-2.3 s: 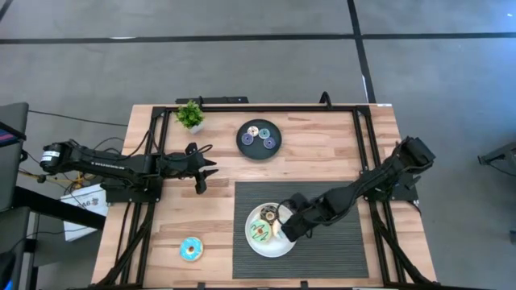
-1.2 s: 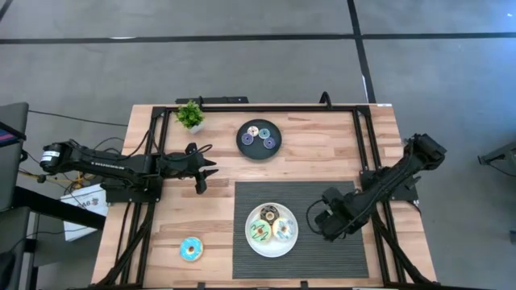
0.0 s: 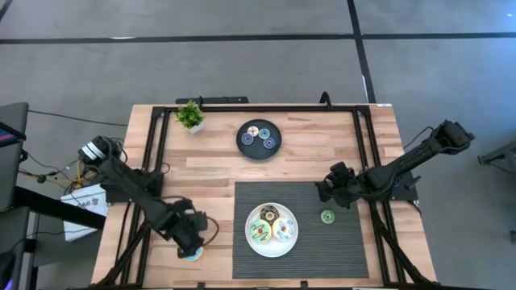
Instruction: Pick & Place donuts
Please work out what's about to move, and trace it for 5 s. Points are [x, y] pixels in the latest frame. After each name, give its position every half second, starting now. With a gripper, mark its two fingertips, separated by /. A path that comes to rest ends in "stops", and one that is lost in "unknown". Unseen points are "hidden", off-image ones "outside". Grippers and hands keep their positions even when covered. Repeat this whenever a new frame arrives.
blue frosted donut: [191, 248] [191, 248] [191, 248] [191, 248] [196, 245] [205, 241] hidden hidden hidden hidden hidden
robot's left gripper: [194, 227]/[194, 234] [194, 240]/[194, 247] [193, 237]/[194, 247] [189, 233]/[191, 248] [192, 237]/[193, 249] [203, 240]/[203, 246] [246, 222]/[245, 229] [276, 229]/[274, 234] [279, 225]/[278, 230] [280, 227]/[280, 233] [274, 235]/[274, 241]

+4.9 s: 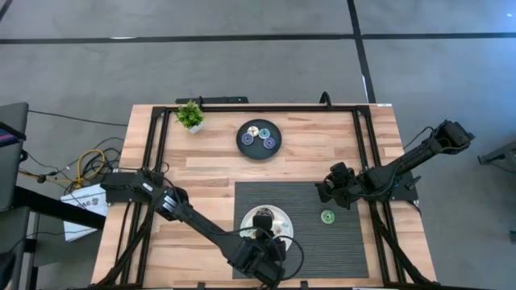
robot's left gripper: [275, 235]/[275, 240] [271, 234]/[272, 239] [271, 237]/[272, 242] [271, 235]/[272, 245] [268, 234]/[269, 245] [266, 234]/[267, 245] [265, 233]/[265, 245] [265, 234]/[265, 246] [251, 213]/[251, 225] [231, 200]/[232, 208] [219, 184]/[220, 191]

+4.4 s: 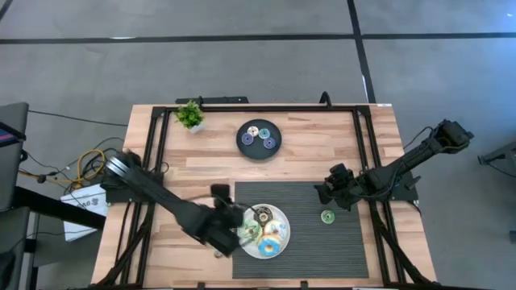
robot's left gripper: [235, 203]/[236, 211] [221, 187]/[221, 195] [216, 168]/[218, 174] [219, 164]/[220, 170] stops
robot's right gripper: [315, 186]/[324, 179] [313, 187]/[322, 181] [315, 191]/[326, 184] [323, 215]/[336, 208] [324, 220]/[337, 213] [322, 220]/[334, 213] [323, 220]/[333, 214] [323, 221]/[333, 215] [324, 220]/[332, 215] [309, 208]/[317, 203] [274, 160]/[281, 154]

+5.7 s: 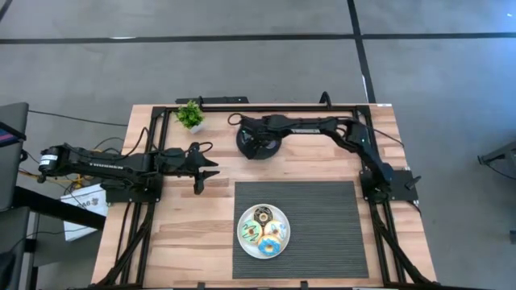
robot's left gripper: [219, 165]/[220, 171] [219, 165]/[220, 171] [219, 165]/[220, 171] [219, 165]/[220, 171] [220, 169]/[221, 170] [209, 172]/[209, 172] [200, 175]/[200, 175] stops
robot's right gripper: [254, 146]/[261, 139] [255, 144]/[263, 137] [255, 143]/[263, 135] [272, 152]/[279, 141] [300, 181]/[303, 177] [306, 186]/[308, 182] [302, 186]/[303, 184] [301, 184]/[301, 184] [305, 181]/[305, 181] [314, 177]/[314, 177] [323, 170]/[323, 170]

